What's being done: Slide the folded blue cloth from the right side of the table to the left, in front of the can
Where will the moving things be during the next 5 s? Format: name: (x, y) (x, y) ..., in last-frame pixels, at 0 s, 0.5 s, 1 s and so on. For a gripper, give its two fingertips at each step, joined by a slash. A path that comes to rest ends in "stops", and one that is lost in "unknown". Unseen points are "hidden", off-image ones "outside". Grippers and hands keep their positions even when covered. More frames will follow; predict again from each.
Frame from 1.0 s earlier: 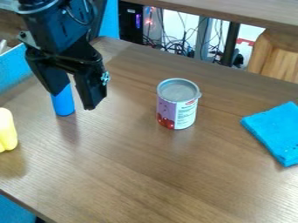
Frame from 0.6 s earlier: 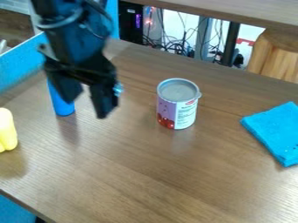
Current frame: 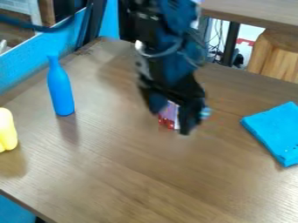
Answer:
folded blue cloth: (288, 132) (288, 132) (288, 132) (288, 132) (288, 132) (288, 132) (288, 132) (287, 133) (266, 138) (215, 149) (158, 152)
purple and white can: (178, 104) (178, 104) (178, 104) (178, 104) (178, 104) (178, 104) (178, 104) (178, 104) (178, 104) (176, 103) (164, 97)
black robot gripper: (155, 114)/(185, 135) (217, 115)/(249, 134) (247, 117)/(278, 135) (253, 121)/(283, 139) (229, 133)/(259, 150) (206, 125)/(234, 143) (242, 115)/(271, 132) (262, 119)/(292, 136) (240, 132)/(270, 150) (187, 142)/(217, 161) (133, 145)/(159, 164)

